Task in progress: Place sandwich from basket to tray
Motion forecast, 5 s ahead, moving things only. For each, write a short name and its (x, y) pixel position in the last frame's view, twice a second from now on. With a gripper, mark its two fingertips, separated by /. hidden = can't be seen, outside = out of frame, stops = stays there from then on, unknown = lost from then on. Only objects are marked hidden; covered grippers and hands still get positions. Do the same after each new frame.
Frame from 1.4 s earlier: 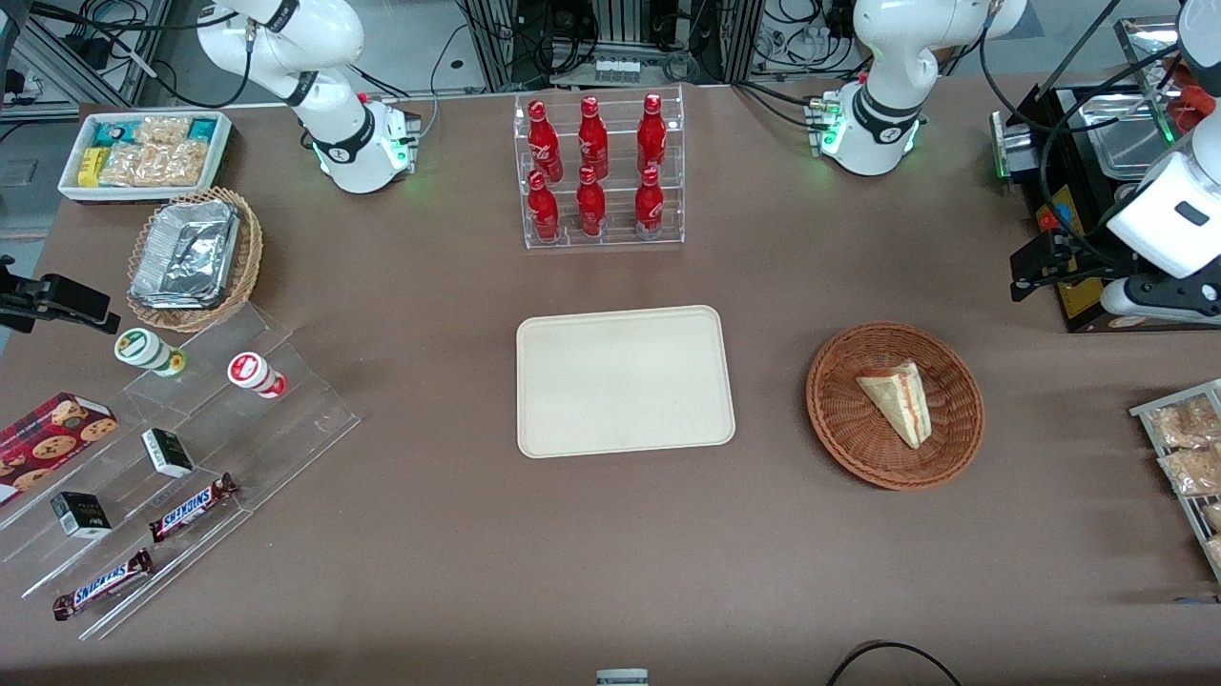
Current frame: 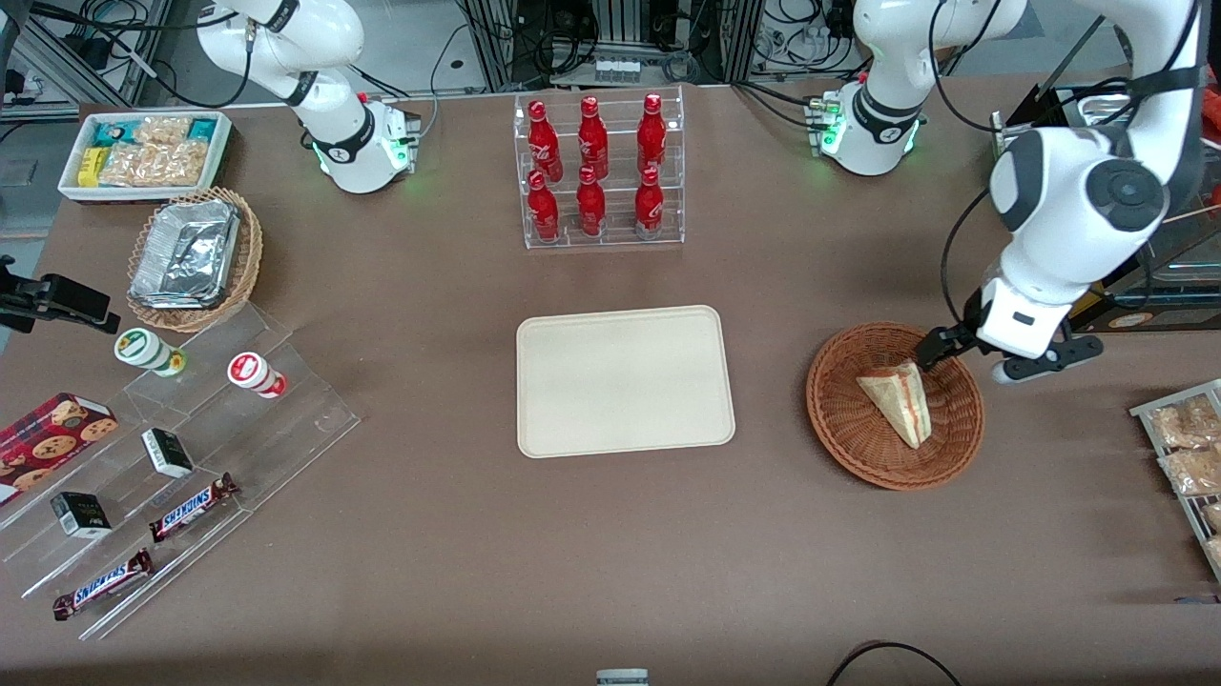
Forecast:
triangular sandwich: (899, 402) (899, 402) (899, 404) (905, 409) (874, 399) (769, 391) (666, 378) (635, 377) (624, 374) stops
gripper: (926, 367)/(980, 350) (890, 378)/(936, 358) (873, 388)/(915, 369) (891, 392)/(906, 385) (890, 372)/(900, 369) (758, 349)/(768, 348) (655, 342)/(664, 341) (629, 346)/(637, 346) (619, 342)/(627, 342) (604, 352)/(647, 349) (628, 339)/(686, 326)

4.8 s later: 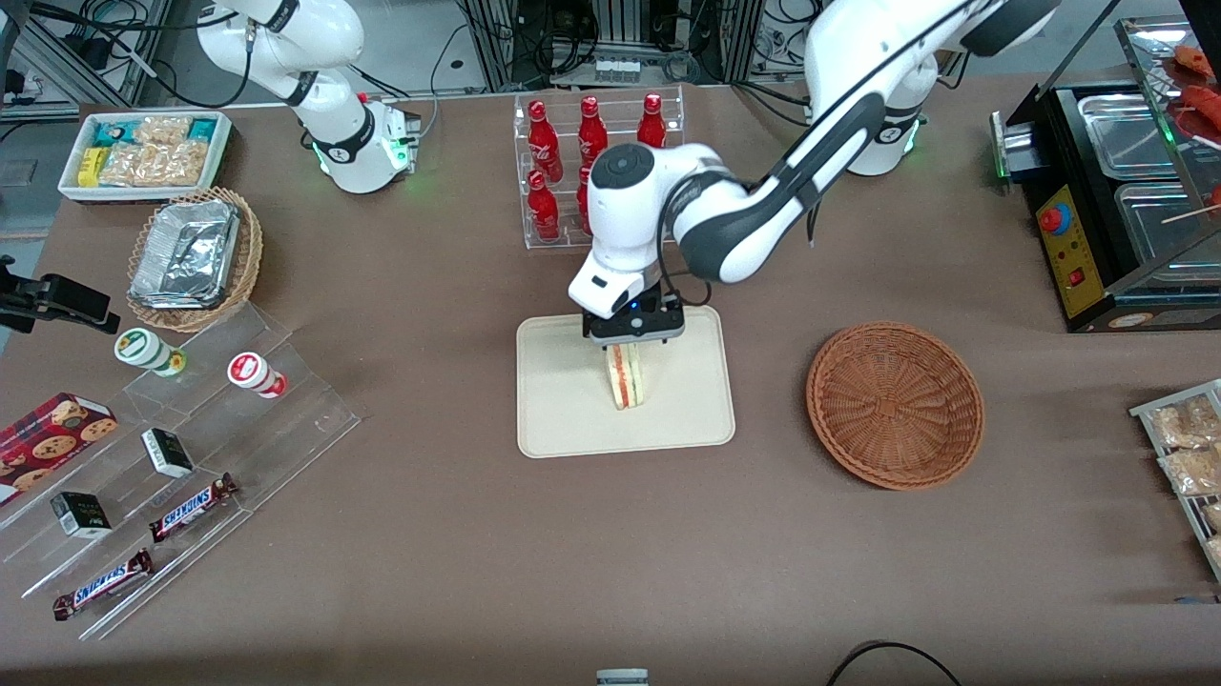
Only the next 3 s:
gripper: (607, 348)/(662, 341) (662, 340)/(725, 324) (779, 330)/(851, 317) (920, 310)/(999, 304) (999, 304)/(1083, 304) (1050, 278)/(1134, 279) (1038, 264)/(1123, 267)

